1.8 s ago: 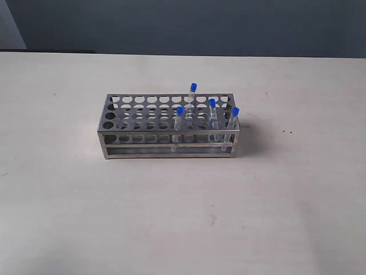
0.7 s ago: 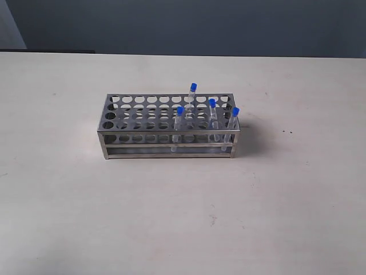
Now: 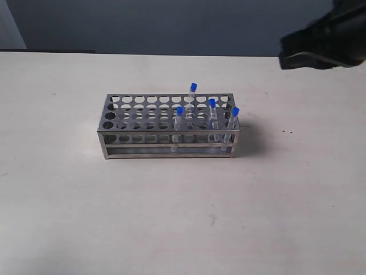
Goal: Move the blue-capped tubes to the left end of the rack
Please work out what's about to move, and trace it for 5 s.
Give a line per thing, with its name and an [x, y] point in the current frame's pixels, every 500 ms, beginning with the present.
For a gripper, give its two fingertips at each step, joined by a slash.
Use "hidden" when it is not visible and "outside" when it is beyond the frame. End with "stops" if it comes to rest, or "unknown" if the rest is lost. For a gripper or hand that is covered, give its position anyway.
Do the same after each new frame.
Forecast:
blue-capped clear tube: [230, 129] [230, 129] [230, 130] [233, 115] [236, 96] [186, 73] [138, 65] [120, 74] [115, 83] [114, 95] [114, 104]
robot's right gripper: [276, 56]/[276, 56] [224, 95]/[242, 86] [222, 116]/[230, 112] [225, 102]/[229, 100] [224, 76]/[229, 74] [192, 39]/[196, 37] [117, 44]/[122, 42] [100, 61]/[104, 59] [102, 69]/[106, 67] [100, 81]/[104, 79] [90, 89]/[100, 85]

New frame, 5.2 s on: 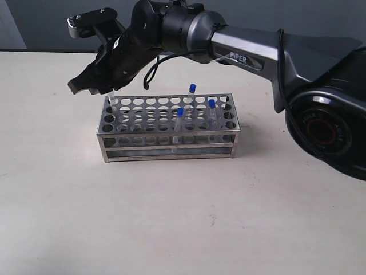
blue-capped clear tube: [177, 131] [177, 131] [177, 131] [177, 131] [177, 131] [178, 130] [154, 81] [123, 83] [114, 100] [115, 111] [113, 115]
robot's right gripper: [88, 91]/[102, 86] [84, 85]/[98, 80] [153, 85]/[168, 78] [168, 114]/[183, 107] [166, 116]/[181, 110] [168, 115]/[175, 112] [143, 51]/[152, 48] [110, 63]/[118, 60] [106, 84]/[113, 81] [99, 84]/[106, 81] [93, 83]/[110, 77]

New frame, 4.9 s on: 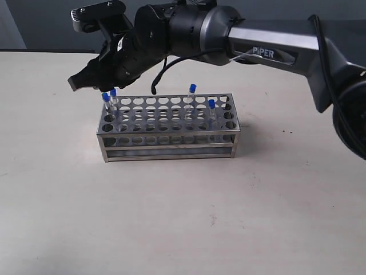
blue-capped clear tube: [189, 105] [189, 105] [189, 105] [189, 105] [174, 64] [119, 75] [109, 99] [112, 119] [114, 124] stops
robot's right gripper: [91, 85]/[109, 79] [178, 84]/[193, 79] [180, 89]/[195, 85] [184, 94]/[191, 92] [161, 54]/[169, 51] [97, 55]/[106, 51] [93, 84]/[102, 80] [99, 115]/[107, 110] [97, 115]/[115, 105] [144, 70]/[163, 57] [206, 100]/[223, 90]

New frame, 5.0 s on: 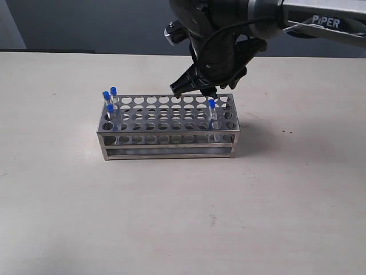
blue-capped clear tube: [214, 120] [214, 120] [214, 118] [214, 92] [158, 69] [121, 84] [109, 103] [108, 117] [108, 123] stops
robot's right gripper: [206, 100]/[223, 90] [196, 108]/[213, 99] [204, 118]/[212, 113] [198, 85]/[205, 82] [149, 53]/[158, 50] [103, 86]/[112, 82] [95, 93]/[104, 90] [97, 110]/[105, 106] [93, 113]/[101, 109] [90, 109]/[98, 106] [90, 111]/[98, 107]

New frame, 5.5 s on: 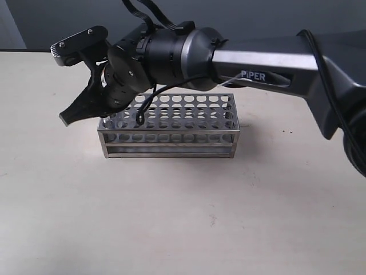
blue-capped clear tube: [108, 126] [108, 131] stops
robot's right gripper: [94, 117]/[101, 112] [87, 120]/[104, 111] [98, 123]/[117, 113] [104, 59]/[127, 48] outside outside [358, 46]/outside outside outside stops

